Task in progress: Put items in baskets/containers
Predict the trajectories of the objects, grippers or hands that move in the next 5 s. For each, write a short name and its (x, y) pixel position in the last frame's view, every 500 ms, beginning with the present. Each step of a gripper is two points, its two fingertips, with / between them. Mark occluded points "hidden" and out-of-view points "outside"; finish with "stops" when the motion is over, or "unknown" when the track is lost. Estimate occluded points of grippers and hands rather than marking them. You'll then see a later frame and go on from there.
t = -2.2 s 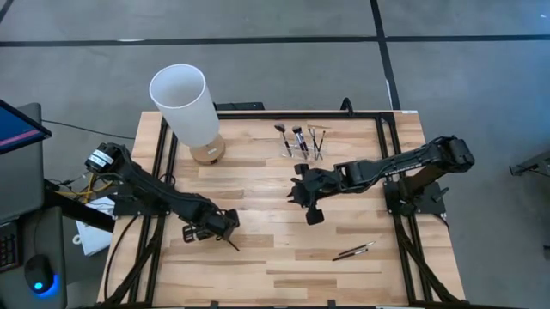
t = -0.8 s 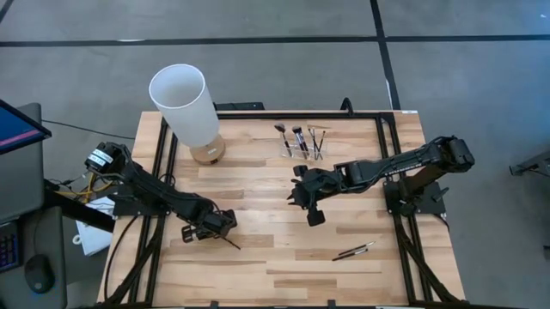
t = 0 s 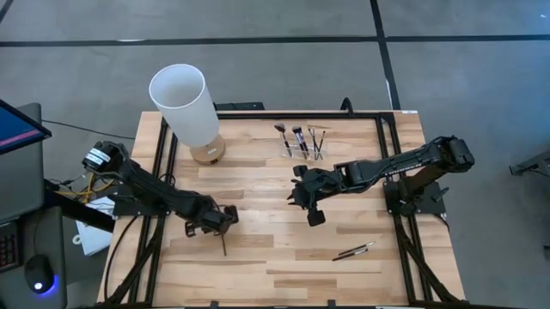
thin black makeup brush: (223, 239) (231, 222) (253, 197) (264, 186) (273, 178) (275, 175) (274, 175) (274, 172) (284, 160) (298, 148) (312, 139)
robot's left gripper: (220, 229)/(220, 228) (229, 210)/(230, 210) (252, 186)/(253, 186) (266, 174)/(266, 175) (276, 169)/(276, 170) (276, 170)/(276, 170) (276, 169)/(276, 169) (276, 168)/(276, 169) (276, 166)/(276, 166) (275, 157)/(276, 164) (263, 136)/(264, 144)
robot's right gripper: (289, 204)/(288, 201) (288, 208)/(286, 205) (276, 200)/(275, 197) (279, 184)/(275, 175) (284, 182)/(280, 174) (278, 177)/(275, 168) (266, 176)/(265, 168) (268, 174)/(267, 170) (274, 169)/(273, 169) (301, 136)/(301, 135) (314, 135)/(314, 135)

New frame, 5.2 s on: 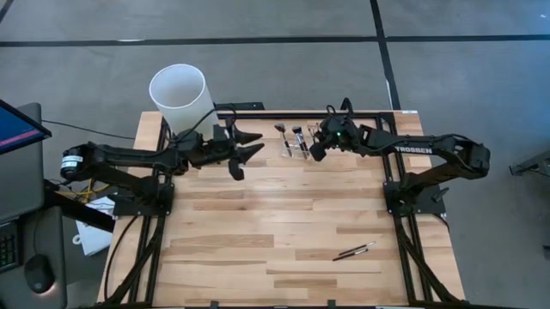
robot's left gripper: (263, 136)/(264, 144) (264, 141)/(265, 149) (266, 154)/(266, 162) (266, 162)/(266, 171) (265, 183)/(263, 193) (257, 206)/(255, 215) (252, 204)/(251, 212) (250, 204)/(249, 213) (250, 205)/(249, 213) (248, 213)/(247, 222) (244, 223)/(242, 232)
robot's right gripper: (314, 134)/(315, 133) (311, 138)/(312, 138) (310, 142)/(311, 141) (309, 144)/(309, 144) (306, 175)/(306, 175) (301, 211)/(301, 211) (300, 222)/(300, 221) (297, 221)/(297, 220) (296, 224)/(296, 223) (297, 232)/(297, 232) (289, 231)/(289, 231)

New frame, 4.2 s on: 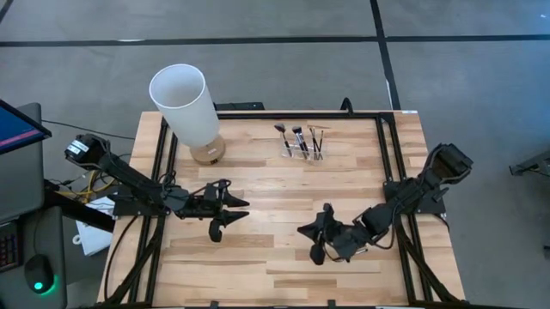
robot's left gripper: (250, 205)/(249, 213) (246, 218)/(245, 227) (243, 230)/(240, 239) (237, 242)/(233, 251) (234, 246)/(230, 255) (224, 250)/(218, 259) (222, 255)/(215, 264) (219, 259)/(212, 268) (221, 258)/(214, 267) (217, 262)/(210, 271) (215, 265)/(207, 273)
robot's right gripper: (298, 230)/(298, 230) (296, 227)/(296, 226) (285, 236)/(285, 235) (317, 253)/(317, 253) (338, 263)/(339, 263) (335, 260)/(339, 260) (336, 246)/(339, 247) (341, 253)/(345, 253) (322, 251)/(326, 250) (325, 245)/(328, 244) (346, 255)/(350, 255)

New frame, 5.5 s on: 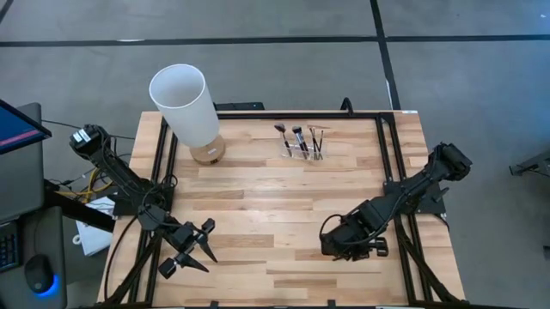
robot's right gripper: (348, 261)/(352, 261) (353, 260)/(357, 260) (354, 260)/(359, 260) (353, 262)/(361, 262) (356, 257)/(363, 257) (356, 248)/(364, 248) stops

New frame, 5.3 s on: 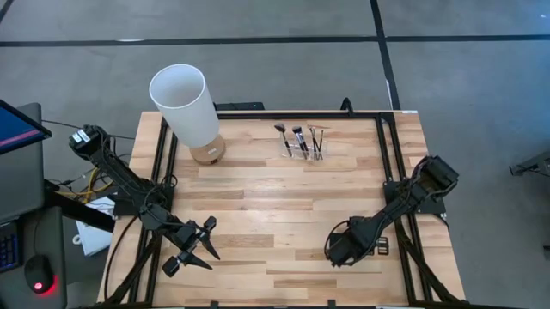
robot's right gripper: (355, 250)/(363, 250) (355, 249)/(363, 249) (355, 246)/(362, 247) (349, 250)/(356, 251) (344, 239)/(351, 241) (353, 243)/(361, 245) (358, 263)/(366, 265) (343, 260)/(351, 261) (347, 259)/(354, 261) (347, 259)/(354, 261) (343, 267)/(351, 270)

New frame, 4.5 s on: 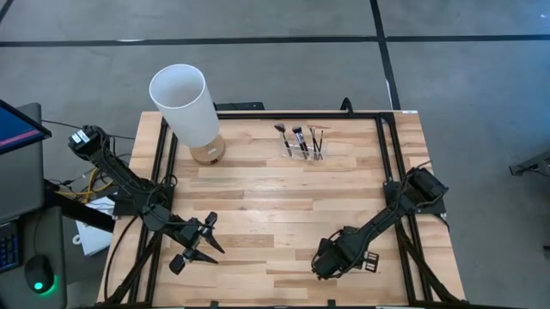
robot's left gripper: (224, 254)/(218, 263) (224, 255)/(218, 264) (223, 256)/(217, 265) (223, 256)/(217, 265) (223, 251)/(217, 260) (224, 239)/(218, 249) (228, 231)/(223, 240) (235, 226)/(234, 235) stops
robot's right gripper: (347, 259)/(354, 261) (343, 267)/(351, 270) (303, 265)/(311, 267) (301, 205)/(309, 206) (319, 227)/(326, 225) (351, 247)/(351, 241) (362, 241)/(360, 235) (363, 245)/(362, 241) (361, 247)/(360, 244) (356, 249)/(355, 245) (355, 249)/(354, 245)

